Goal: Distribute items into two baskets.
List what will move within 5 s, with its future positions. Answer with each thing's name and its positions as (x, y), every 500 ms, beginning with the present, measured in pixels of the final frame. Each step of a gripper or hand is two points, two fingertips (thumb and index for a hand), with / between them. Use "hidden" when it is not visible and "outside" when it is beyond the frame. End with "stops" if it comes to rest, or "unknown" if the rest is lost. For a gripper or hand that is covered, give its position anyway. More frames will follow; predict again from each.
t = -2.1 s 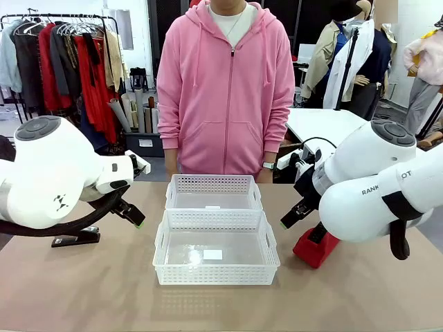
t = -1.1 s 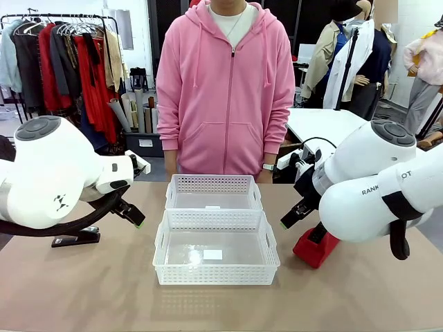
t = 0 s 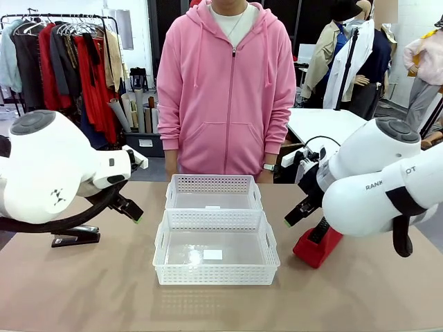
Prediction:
hand on the left: (174, 184)/(171, 191) (176, 184)/(173, 191) (177, 185)/(174, 192) (179, 185)/(175, 192) (180, 185)/(176, 192) (183, 185)/(180, 192) (190, 183)/(187, 190) (183, 184)/(179, 190) (170, 188)/(167, 195) (167, 190)/(163, 197) (166, 191)/(162, 198)
hand on the right: (257, 190)/(260, 198) (258, 190)/(261, 198) (258, 190)/(262, 199) (260, 190)/(263, 199) (261, 190)/(264, 199) (252, 164)/(254, 174) (287, 147)/(291, 156) (286, 173)/(312, 186) (283, 179)/(310, 191) stops
robot's left gripper: (139, 220)/(116, 206) (120, 195)/(100, 185) (77, 171)/(60, 167) (38, 151)/(19, 155) (29, 144)/(10, 150) stops
robot's right gripper: (309, 208)/(287, 223) (329, 190)/(307, 200) (357, 172)/(338, 174) (393, 171)/(377, 168) (413, 172)/(400, 164) (417, 173)/(405, 164) (418, 174)/(405, 165) (419, 174)/(405, 165) (418, 174)/(405, 165) (418, 174)/(405, 165) (410, 180)/(395, 170)

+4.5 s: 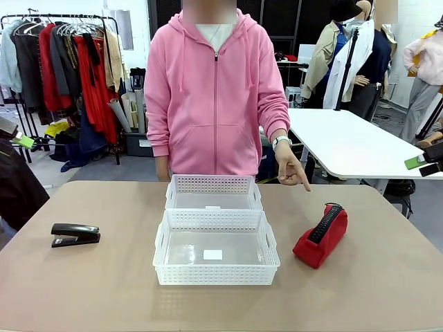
hand on the left: (167, 190)/(163, 197) (166, 191)/(162, 198) (169, 191)/(165, 198) (174, 190)/(171, 197) (181, 189)/(178, 196) stops
hand on the right: (281, 179)/(309, 191) (284, 180)/(312, 192) (285, 179)/(314, 191) (288, 179)/(316, 193) (290, 180)/(316, 194) (289, 181)/(315, 196) (289, 181)/(315, 195) (289, 181)/(314, 195) (288, 181)/(314, 194) (288, 181)/(313, 194) (280, 177)/(286, 186)
robot's right gripper: (418, 174)/(405, 165) (410, 180)/(395, 170) (404, 183)/(383, 174) (409, 194)/(376, 186) (398, 206)/(360, 195) (373, 208)/(339, 191) (351, 214)/(320, 196) (346, 221)/(316, 202) (345, 234)/(314, 216) (343, 241)/(312, 225) (342, 244)/(312, 228)

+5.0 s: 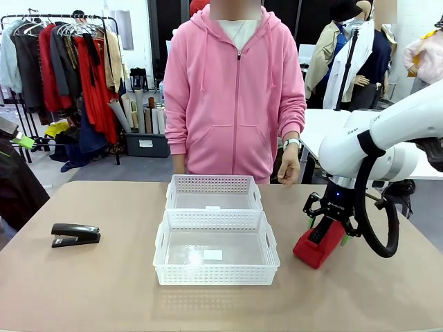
red CAMPUS pencil case: (321, 236) (321, 236) (321, 236) (325, 238) (331, 239) (338, 234) (357, 219) (375, 205) (383, 188) (382, 169) (386, 169)
hand on the right: (280, 177)/(286, 186) (267, 188)/(271, 195) (266, 192)/(270, 200) stops
robot's right gripper: (342, 244)/(312, 228) (342, 245)/(312, 229) (340, 243)/(313, 229) (339, 239)/(326, 234) (335, 236)/(332, 235) (335, 236)/(332, 236) (340, 225)/(337, 224) (373, 199)/(371, 199) (378, 185)/(376, 185) (380, 168)/(379, 169) (386, 168)/(385, 169)

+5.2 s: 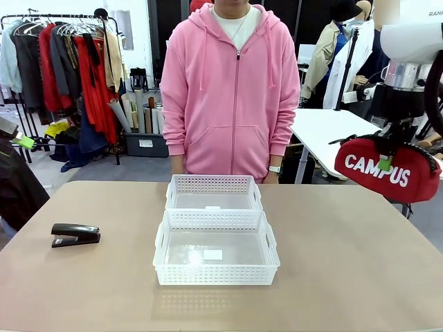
red CAMPUS pencil case: (387, 169) (387, 169) (387, 169) (387, 169) (387, 169) (387, 169) (386, 169) (371, 167) (336, 163) (313, 163) (297, 165)
hand on the left: (181, 190)/(178, 196) (205, 163)/(204, 169) (222, 137)/(225, 144) (229, 125)/(231, 135) (225, 158)/(216, 167) (224, 156)/(217, 165) (225, 157)/(219, 166) (224, 159)/(218, 169) stops
hand on the right: (263, 191)/(267, 199) (263, 191)/(268, 199) (263, 191)/(267, 198) (261, 190)/(266, 198) (257, 189)/(261, 197) stops
robot's right gripper: (386, 168)/(384, 169) (385, 168)/(384, 169) (385, 168)/(384, 169) (385, 168)/(384, 169) (385, 168)/(384, 169) (385, 168)/(384, 169) (385, 168)/(384, 169) (375, 166)/(373, 167) (336, 162)/(334, 163) (315, 163)/(314, 164) (297, 165)/(296, 166)

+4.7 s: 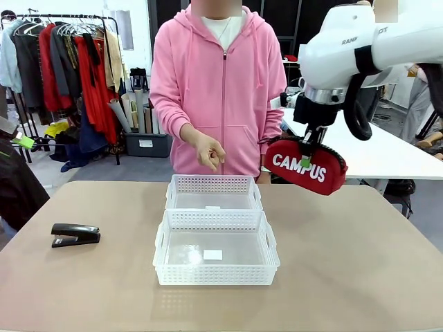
red CAMPUS pencil case: (305, 165) (291, 166) (281, 173) (339, 181) (371, 187) (366, 188) (365, 188) (365, 188) (365, 188) (362, 189) (359, 190)
hand on the left: (223, 162)/(216, 171) (222, 163)/(216, 172) (260, 47)/(239, 18) (260, 56)/(241, 25) (259, 64)/(241, 33) (255, 66)/(239, 35) (258, 67)/(242, 37) (244, 118)/(229, 111) (226, 181)/(211, 204) (225, 179)/(211, 202) (225, 176)/(212, 199)
robot's right gripper: (306, 164)/(305, 165) (293, 166)/(293, 167) (282, 172)/(282, 173) (316, 173)/(316, 174) (372, 187)/(372, 188) (364, 187)/(364, 188) stops

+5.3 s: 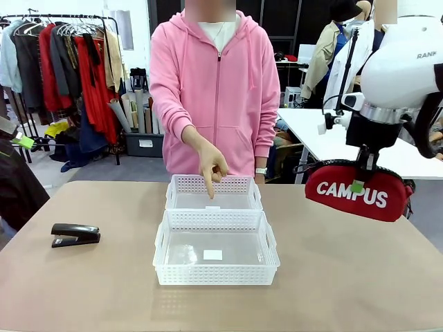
red CAMPUS pencil case: (357, 190) (343, 203) (330, 213) (303, 216) (266, 214) (244, 215) (232, 217) (223, 220) (220, 228) (217, 240) (215, 243)
hand on the left: (224, 175)/(212, 198) (222, 175)/(210, 199) (221, 175)/(209, 199) (224, 175)/(211, 197) (225, 175)/(211, 197) (224, 174)/(210, 195) (222, 173)/(208, 193) (221, 173)/(208, 193) (215, 166)/(205, 184) (197, 157)/(193, 167) (179, 174)/(171, 181)
hand on the right: (252, 192)/(256, 200) (253, 191)/(257, 198) (255, 189)/(259, 197) (261, 190)/(265, 197) outside outside outside outside outside outside outside
robot's right gripper: (354, 190)/(354, 191) (337, 203)/(337, 204) (330, 212)/(330, 214) (305, 213)/(305, 215) (264, 215)/(264, 217) (239, 214)/(239, 216) (230, 217)/(230, 219) (225, 219)/(225, 221) (221, 226)/(221, 228) (218, 238)/(219, 240) (217, 240)/(217, 245)

